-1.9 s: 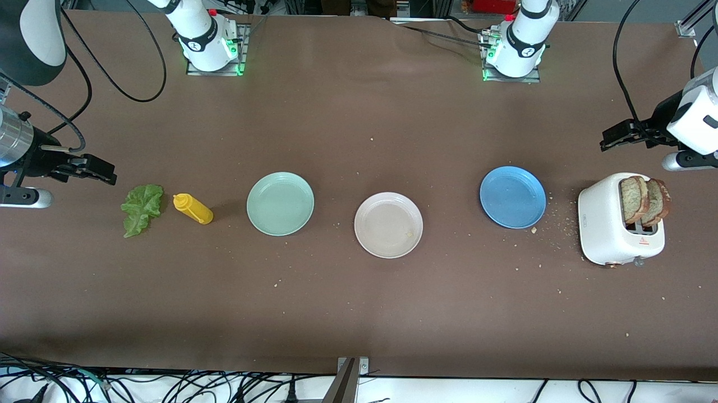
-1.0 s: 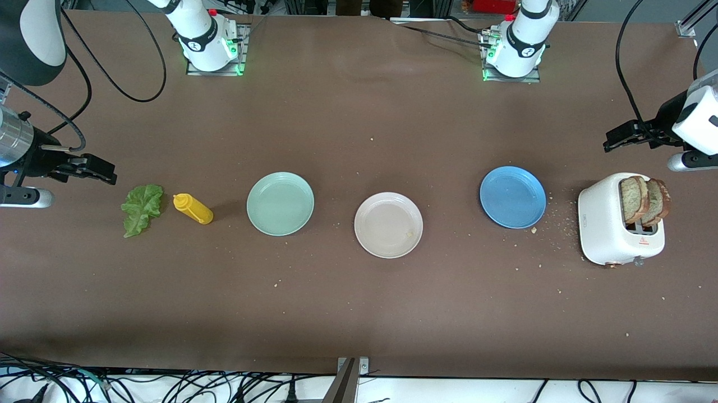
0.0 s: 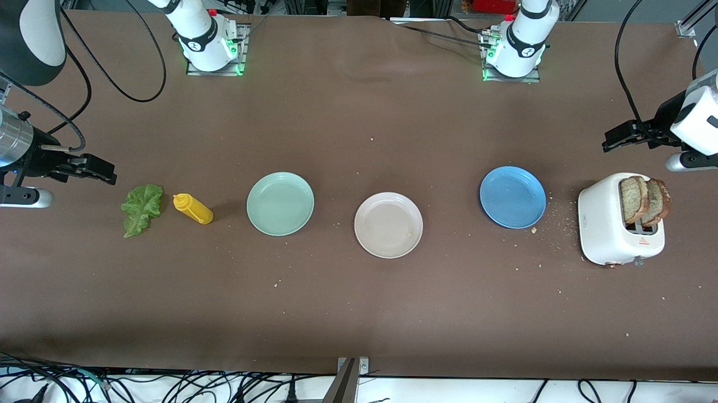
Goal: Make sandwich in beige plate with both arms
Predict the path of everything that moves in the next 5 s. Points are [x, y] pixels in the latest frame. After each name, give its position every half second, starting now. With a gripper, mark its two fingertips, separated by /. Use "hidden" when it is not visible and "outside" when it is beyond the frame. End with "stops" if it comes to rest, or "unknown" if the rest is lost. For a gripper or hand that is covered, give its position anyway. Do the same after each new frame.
robot's left gripper: [604, 148]/[646, 145] [604, 148]/[646, 145] [603, 148]/[645, 145] [603, 148]/[645, 145] [603, 148]/[645, 145] [602, 149]/[643, 146] [601, 148]/[643, 145] [590, 148]/[631, 145] [595, 162]/[634, 163] [610, 177]/[648, 179] [617, 187]/[653, 190]

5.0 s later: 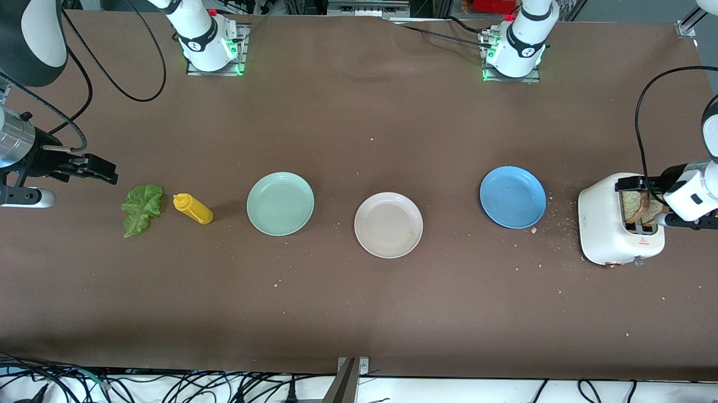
light brown bread slice: [633, 201] [633, 201] [635, 201] [636, 198] [560, 195] [441, 213] [394, 220] [382, 217] [388, 219] [395, 223] [393, 223]
robot's left gripper: [618, 187]/[653, 189] [611, 193]/[638, 196] [635, 195]/[639, 195] [664, 184]/[667, 184] [590, 181]/[592, 182] [443, 207]/[445, 208] [396, 215]/[397, 215] [390, 211]/[392, 212] [395, 212]/[408, 215] [433, 220]/[456, 222] [512, 206]/[543, 207]
robot's right gripper: [69, 178]/[113, 180] [69, 178]/[113, 180] [70, 178]/[113, 180] [70, 178]/[113, 180] [65, 179]/[109, 181] [56, 185]/[96, 175] [77, 190]/[101, 165] [113, 200]/[129, 170] [137, 211]/[148, 180] [156, 220]/[167, 190] [176, 227]/[187, 198]

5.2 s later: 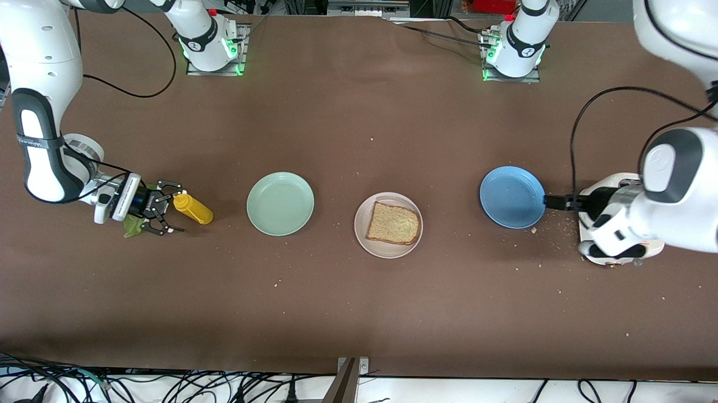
yellow mustard bottle: [193, 208] [196, 216] [198, 225] [203, 234] [216, 246] [239, 249] [265, 237] [289, 217] [308, 202] stops
robot's left gripper: [546, 199]/[580, 199] [593, 190]/[633, 188] [616, 187]/[657, 182] stops
robot's right gripper: [185, 229]/[195, 200] [190, 229]/[200, 201] [201, 225]/[206, 213] [208, 242]/[212, 234] [216, 253]/[218, 247] [226, 255]/[229, 249] [250, 244]/[253, 239] [270, 222]/[272, 217] [289, 202]/[291, 199] [300, 199]/[301, 196] [303, 202]/[304, 200]

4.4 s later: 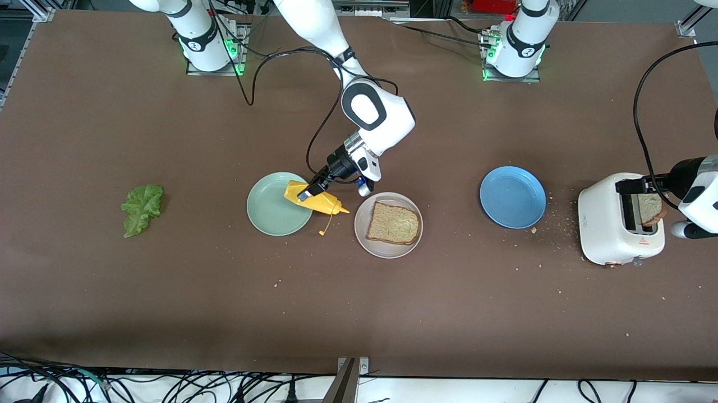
yellow mustard bottle: [314, 198] [316, 202] [286, 210] [234, 222] [157, 226] [144, 214] [159, 204] [174, 202] [186, 206] [192, 208] [193, 208]
robot's right gripper: [299, 198]/[300, 196] [303, 201]/[304, 199] [286, 210]/[288, 206] [215, 218]/[219, 213] [142, 220]/[147, 213] [146, 214]/[149, 208] [170, 204]/[172, 198] [185, 206]/[187, 200] [198, 211]/[200, 205] [201, 214]/[203, 208] [193, 224]/[202, 199]

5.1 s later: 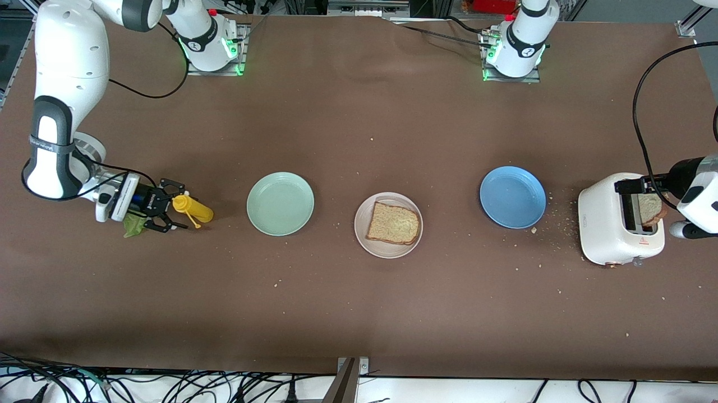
green lettuce leaf: [141, 208] [141, 208] [141, 208] [141, 208] [141, 208] [141, 208] [141, 208] [140, 208] [138, 207] [127, 205] [136, 197]
robot's right gripper: [189, 226]/[198, 200] [150, 217]/[158, 192] [104, 210]/[114, 183] [50, 193]/[80, 175] [93, 207]/[123, 198] [121, 215]/[149, 209] [123, 214]/[149, 211] [131, 217]/[151, 217] [143, 219]/[145, 219] [130, 220]/[132, 220] [131, 210]/[133, 210]

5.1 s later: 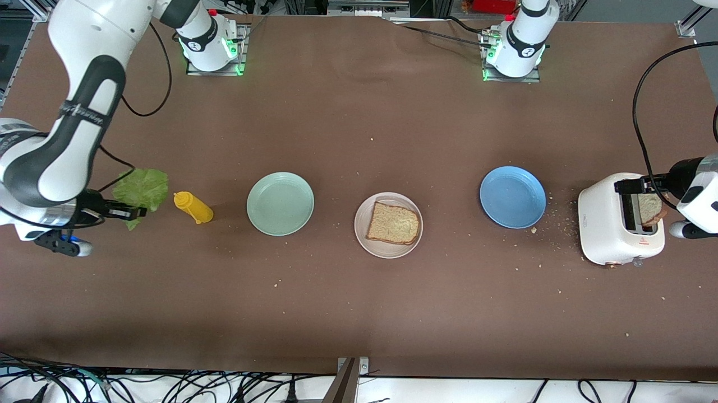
green lettuce leaf: [140, 195] [221, 199] [304, 220] [360, 233] [382, 232] [390, 227] [389, 227] [387, 229] stops
robot's left gripper: [616, 187]/[657, 182] [616, 187]/[658, 182] [616, 187]/[657, 182] [616, 187]/[657, 182] [616, 187]/[657, 182] [618, 187]/[659, 181] [623, 188]/[665, 181] [645, 196]/[688, 193] [655, 204]/[695, 201] [648, 207]/[684, 204] [645, 207]/[670, 203]
robot's right gripper: [141, 210]/[143, 211] [216, 219]/[218, 221] [292, 240]/[293, 243] [348, 248]/[349, 250] [375, 241]/[375, 243] [381, 237]/[381, 241] [379, 232]/[379, 250] [372, 232]/[375, 254] [354, 229]/[362, 252] [309, 218]/[328, 239] [235, 216]/[264, 227]

